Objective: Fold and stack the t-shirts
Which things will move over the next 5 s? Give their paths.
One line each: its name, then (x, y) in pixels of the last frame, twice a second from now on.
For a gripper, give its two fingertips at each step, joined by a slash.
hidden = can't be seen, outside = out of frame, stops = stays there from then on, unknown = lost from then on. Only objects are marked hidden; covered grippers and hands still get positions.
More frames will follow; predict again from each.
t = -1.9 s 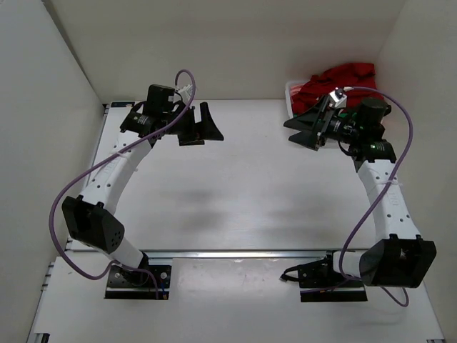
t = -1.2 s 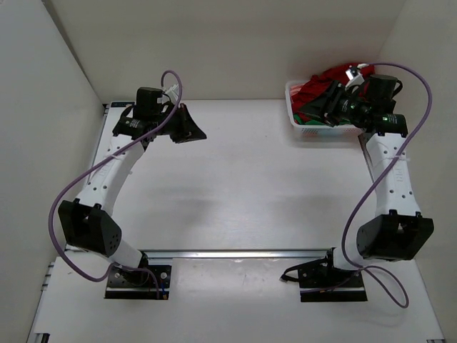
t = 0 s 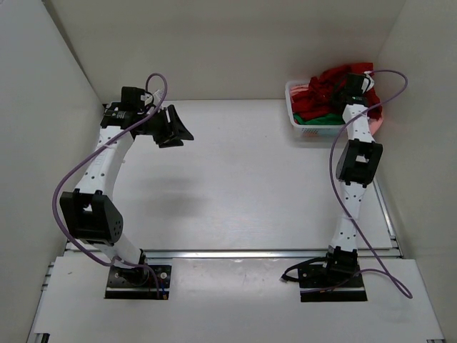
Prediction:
red t-shirt: (337, 91) (330, 90) (287, 71) (259, 126) (248, 151) (246, 154) (246, 154) (246, 154) (246, 154) (230, 160) (226, 157)
robot's left gripper: (184, 143)/(193, 138) (190, 144)/(199, 140) (183, 117)/(190, 115) (163, 126)/(173, 124) (191, 157)/(198, 153) (203, 183)/(211, 179) (208, 169)/(216, 164) (215, 162)/(223, 156) (217, 157)/(217, 157) (179, 134)/(179, 134) (159, 148)/(159, 148)
robot's right gripper: (331, 100)/(333, 102) (334, 67)/(336, 69) (309, 23)/(314, 23) (260, 57)/(265, 57) (277, 128)/(291, 131) (274, 145)/(288, 147) (282, 162)/(297, 164) (281, 164)/(297, 167) (268, 179)/(284, 180) (261, 197)/(271, 195) (282, 171)/(284, 171)

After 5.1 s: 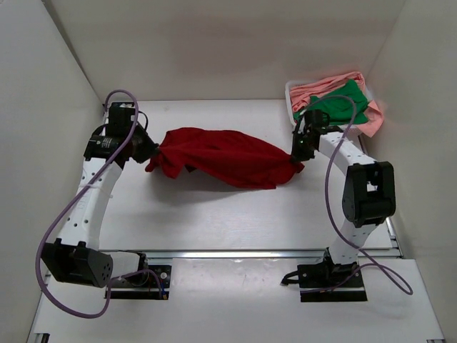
red t-shirt: (226, 156) (222, 162) (221, 162) (220, 162) (219, 162) (220, 160) (223, 156) (224, 156) (219, 157) (216, 145) (203, 112)
robot's left gripper: (158, 150)/(158, 150) (162, 157)/(162, 157) (165, 161)/(165, 161) (165, 160)/(165, 160) (165, 161)/(165, 161) (160, 159)/(160, 159) (163, 154)/(163, 154) (167, 154)/(167, 154) (167, 157)/(167, 157) (148, 99)/(148, 99) (135, 50)/(135, 50)
robot's right gripper: (289, 160)/(292, 161) (276, 177)/(284, 177) (268, 188)/(286, 188) (280, 181)/(297, 185) (281, 182)/(283, 182) (285, 162)/(287, 162) (274, 143)/(284, 145) (266, 181)/(282, 180) (261, 187)/(264, 187) (272, 122)/(274, 122) (298, 96)/(300, 96)

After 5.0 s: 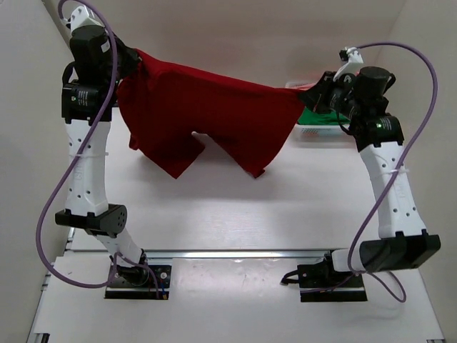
red t-shirt: (204, 111) (197, 135) (194, 159) (203, 143) (201, 93) (211, 126) (216, 173) stops
robot's left gripper: (134, 50)/(134, 50) (113, 92)/(113, 92) (97, 84)/(97, 84) (158, 93)/(158, 93) (140, 43)/(140, 43) (161, 146)/(161, 146) (160, 189)/(169, 187) (163, 212)/(169, 210) (174, 231)/(178, 230) (173, 235)/(179, 233) (176, 235)/(176, 235)
robot's right gripper: (298, 95)/(300, 95) (308, 79)/(311, 78) (325, 106)/(327, 105) (275, 99)/(277, 99) (277, 57)/(280, 57) (289, 148)/(291, 148) (291, 200)/(293, 201) (304, 192)/(306, 193) (300, 185)/(302, 186) (298, 183)/(300, 184) (298, 182)/(300, 182)

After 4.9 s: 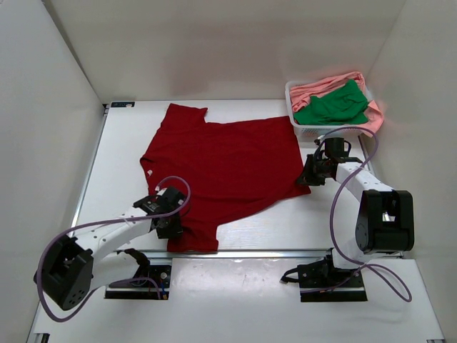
red t-shirt: (216, 171) (218, 170) (219, 172) (220, 175) (220, 169) (218, 162) (218, 161) (218, 161) (218, 161) (220, 178) (221, 190)
robot's left gripper: (172, 236)/(179, 235) (173, 216)/(173, 216) (160, 231)/(160, 231) (155, 210)/(155, 210) (157, 180)/(157, 180) (158, 172)/(158, 172) (155, 160)/(155, 160) (144, 146)/(146, 144) (158, 192)/(159, 191) (156, 216)/(156, 216) (155, 215)/(155, 215)
robot's right gripper: (297, 182)/(299, 182) (295, 185)/(297, 185) (295, 229)/(297, 230) (301, 222)/(303, 223) (301, 199)/(303, 200) (297, 187)/(299, 188) (295, 171)/(301, 174) (301, 167)/(311, 172) (278, 184)/(288, 186) (278, 198)/(289, 201) (289, 225)/(301, 228)

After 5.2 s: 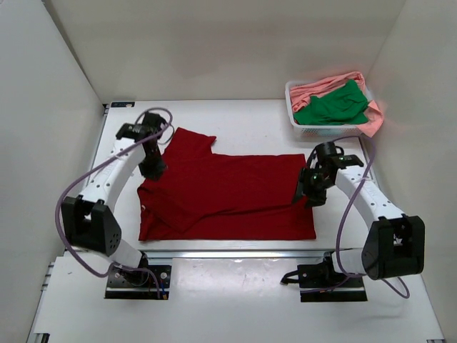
red t-shirt: (222, 192) (222, 192) (222, 192) (222, 192) (222, 192) (222, 192) (222, 192) (224, 200) (226, 207) (227, 210) (228, 212)
robot's left gripper: (156, 180)/(156, 179) (160, 151)/(164, 150) (164, 146)/(173, 144) (178, 147)/(178, 147) (179, 147)/(179, 147) (179, 148)/(179, 148) (175, 150)/(175, 150) (165, 162)/(165, 162) (162, 187)/(162, 187) (157, 198)/(157, 198) (152, 207)/(156, 205)
robot's right gripper: (293, 202)/(305, 206) (294, 174)/(305, 178) (296, 168)/(306, 172) (295, 160)/(304, 164) (297, 148)/(307, 153) (299, 154)/(306, 157) (300, 153)/(302, 154) (300, 162)/(302, 162) (307, 178)/(309, 179) (309, 191)/(311, 191) (312, 195)/(322, 198)

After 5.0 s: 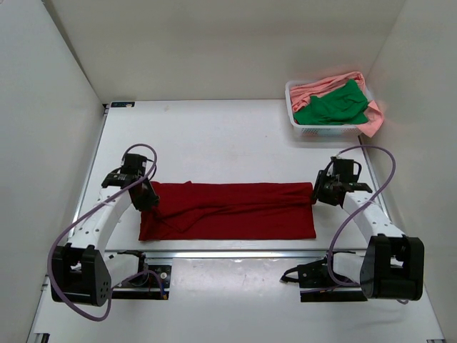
red t-shirt: (228, 212) (228, 212) (228, 212) (228, 212) (228, 208) (231, 186) (231, 187) (233, 187) (227, 182) (222, 175) (223, 174)
robot's left gripper: (152, 207)/(156, 205) (156, 198)/(160, 196) (163, 202)/(168, 199) (164, 202)/(169, 199) (171, 204)/(176, 202) (199, 141)/(202, 140) (212, 134)/(215, 132) (196, 146)/(200, 145) (212, 147)/(215, 146) (211, 130)/(214, 127) (191, 203)/(199, 200)
robot's right gripper: (312, 196)/(321, 199) (303, 180)/(312, 182) (282, 187)/(288, 188) (285, 207)/(289, 208) (286, 200)/(294, 201) (250, 232)/(258, 232) (224, 214)/(231, 213) (259, 211)/(264, 210) (247, 219)/(252, 218) (245, 206)/(250, 205) (253, 216)/(267, 215)

